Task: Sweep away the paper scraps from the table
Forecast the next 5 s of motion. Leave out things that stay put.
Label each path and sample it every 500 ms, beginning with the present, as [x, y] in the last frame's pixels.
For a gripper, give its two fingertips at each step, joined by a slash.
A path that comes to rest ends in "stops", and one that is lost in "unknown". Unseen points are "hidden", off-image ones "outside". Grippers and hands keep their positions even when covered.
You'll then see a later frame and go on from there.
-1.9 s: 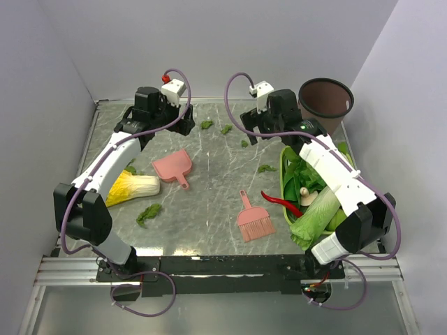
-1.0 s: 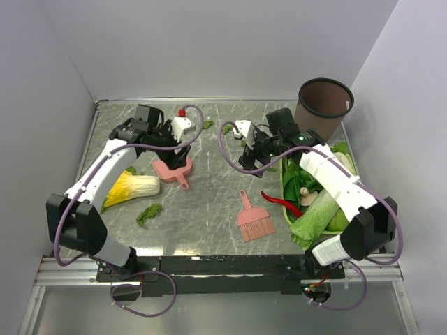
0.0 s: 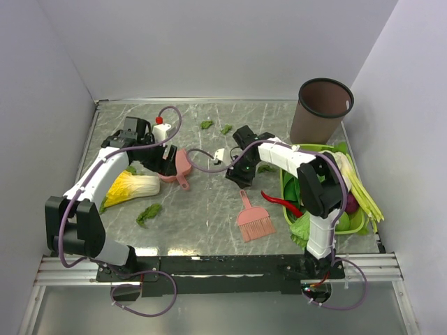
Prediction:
pink hand brush: [254, 220] [254, 220] [254, 220] [251, 212] [247, 203] [246, 203] [245, 204] [245, 204] [247, 193] [247, 167] [227, 137]
robot's left gripper: [162, 166]/[177, 173] [163, 164]/[177, 170] [165, 161]/[179, 166] [166, 160]/[180, 165] [165, 154]/[179, 159] [164, 155]/[178, 161] [163, 156]/[178, 162] [162, 155]/[177, 161] [161, 154]/[176, 160] [172, 140]/[187, 148] [196, 130]/[207, 143]
robot's right gripper: [241, 188]/[242, 177] [236, 193]/[244, 185] [239, 204]/[246, 198] [239, 202]/[239, 202] [233, 189]/[240, 183] [231, 188]/[239, 179] [227, 190]/[235, 181] [225, 192]/[232, 184] [231, 187]/[232, 186] [231, 150]/[234, 149] [218, 100]/[221, 100]

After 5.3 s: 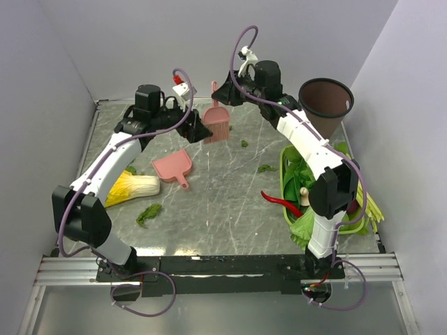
pink hand brush: [216, 120] [212, 124] [207, 120] [202, 111] [205, 114] [213, 125] [216, 136] [212, 139] stops
robot's left gripper: [202, 121]/[213, 134] [208, 120]/[211, 122] [203, 119]/[203, 120] [197, 109]/[197, 110] [197, 108]/[197, 109] [183, 86]/[188, 105] [195, 135]/[194, 153] [197, 133]/[197, 141] [197, 131]/[198, 140] [200, 131]/[201, 139] [201, 132]/[201, 137]
robot's right gripper: [212, 95]/[215, 95] [206, 100]/[209, 99] [219, 95]/[227, 88] [214, 108]/[217, 99] [211, 112]/[211, 112] [224, 127]/[224, 126] [220, 139]/[220, 137] stops

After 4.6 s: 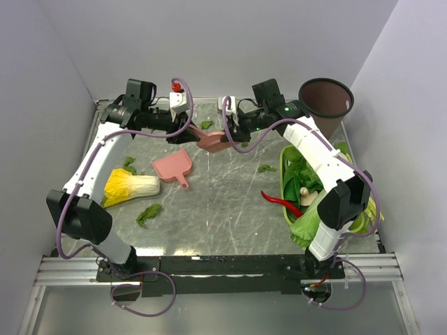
pink hand brush: [213, 140] [212, 142] [202, 141] [153, 120] [121, 132] [105, 140] [106, 140] [114, 141] [124, 142] [128, 145] [123, 125]
pink dustpan: [174, 167] [174, 167] [174, 167] [174, 167] [174, 167] [174, 167] [174, 168] [182, 169] [202, 177] [216, 186] [217, 187]
robot's left gripper: [200, 132]/[201, 139] [201, 133]/[201, 136] [197, 133]/[198, 134] [146, 115]/[147, 115] [122, 135]/[123, 135] [101, 139]/[103, 139] [101, 138]/[103, 138] [107, 139]/[109, 139] [116, 140]/[117, 140] [120, 142]/[121, 142] [116, 136]/[117, 136]
robot's right gripper: [220, 140]/[220, 138] [219, 140]/[219, 139] [217, 139]/[222, 121] [212, 141]/[222, 128] [186, 164]/[196, 154] [177, 182]/[192, 172] [178, 184]/[190, 176] [187, 183]/[192, 180] [223, 187]/[227, 184] [227, 204]/[239, 189] [193, 152]/[204, 138]

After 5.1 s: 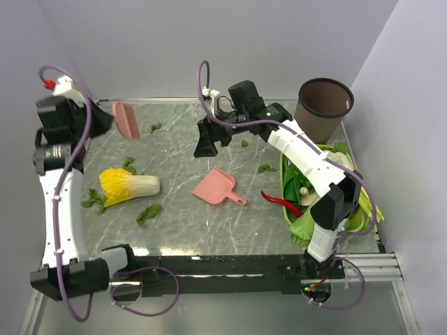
pink hand brush: [122, 119] [126, 83] [159, 82] [177, 115] [140, 152] [100, 179] hidden hidden hidden hidden hidden
crumpled green paper scrap: [94, 201] [94, 201] hidden hidden [94, 201] [94, 201] [94, 201] [94, 201] [94, 206] [98, 217] [105, 226]
robot's left gripper: [110, 117]/[112, 117] [111, 81]/[112, 80] [139, 79]/[139, 78] [158, 103]/[158, 102] [134, 147]/[136, 147] [86, 187]/[88, 187] [71, 186]/[73, 187] [88, 196]/[89, 197] [86, 212]/[87, 213] [85, 187]/[86, 188] [107, 211]/[108, 212]
robot's right gripper: [194, 154]/[205, 142] [205, 154]/[219, 149] [213, 147]/[229, 139] [223, 155]/[239, 146] [224, 175]/[237, 159] [227, 181]/[239, 164] [229, 184]/[241, 167] [226, 189]/[236, 172] [225, 188]/[236, 170] [224, 182]/[236, 163] [225, 183]/[236, 164]

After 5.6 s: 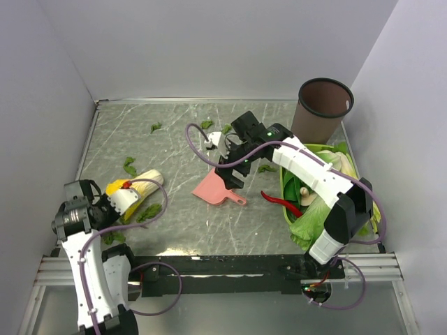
pink hand brush: hidden hidden [87, 223] hidden [119, 182] [133, 195] [140, 206] [123, 201] [107, 202] hidden [98, 229]
pink dustpan: [217, 187] [217, 187] [217, 187] [217, 187] [220, 190] [223, 195] [226, 198] stops
long green paper scrap: [149, 214] [149, 214] [149, 214] [149, 214] [149, 214] [148, 214] [144, 213] [137, 212] stops
red chili pepper: [282, 203] [282, 203] [282, 203] [282, 203] [285, 202] stops
robot's left gripper: [106, 221]/[107, 222] [92, 220]/[93, 220] [92, 217]/[93, 218] [76, 210]/[78, 211] [89, 169]/[91, 170] [140, 181]/[140, 182] [141, 193]/[142, 194] [134, 193]/[135, 194] [113, 193]/[114, 194] [100, 205]/[102, 207] [112, 219]/[113, 220]
robot's right gripper: [226, 188]/[231, 168] [214, 186]/[216, 169] [244, 213]/[248, 194] [239, 212]/[244, 196] [243, 208]/[245, 203] [255, 206]/[257, 200] [257, 210]/[259, 204] stops

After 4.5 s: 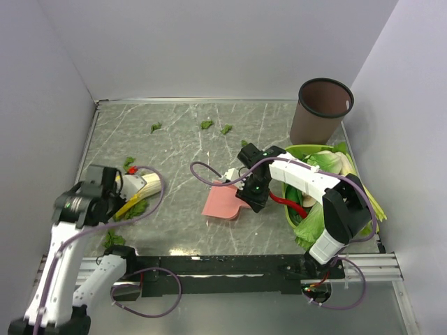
pink hand brush: hidden [98, 229] hidden hidden [121, 221] [94, 217] hidden [131, 225] [158, 209] [151, 193] [136, 205]
long green paper scrap: [137, 209] [136, 212] [136, 212] [138, 210] [142, 207] [142, 209] [144, 215] [146, 216] [148, 215] [152, 214] [153, 215]
crumpled green paper scrap: [113, 239] [113, 239] [113, 239] [113, 239] [113, 239] [113, 239] [113, 239] [127, 239] [142, 240] stops
robot's left gripper: [104, 209]/[105, 210] [112, 219]/[113, 220] [108, 203]/[109, 204] [109, 219]/[110, 220] [126, 215]/[127, 216] [113, 203]/[114, 205] [106, 223]/[107, 224] [136, 212]/[137, 213] [163, 186]/[163, 187] [148, 167]/[149, 168] [134, 198]/[135, 199]
robot's right gripper: [256, 211]/[257, 206] [257, 212]/[258, 206] [257, 205]/[258, 200] [257, 202]/[259, 196] [256, 201]/[258, 195] [256, 202]/[258, 196] [255, 203]/[256, 197] [253, 200]/[254, 195] [257, 205]/[257, 200] stops

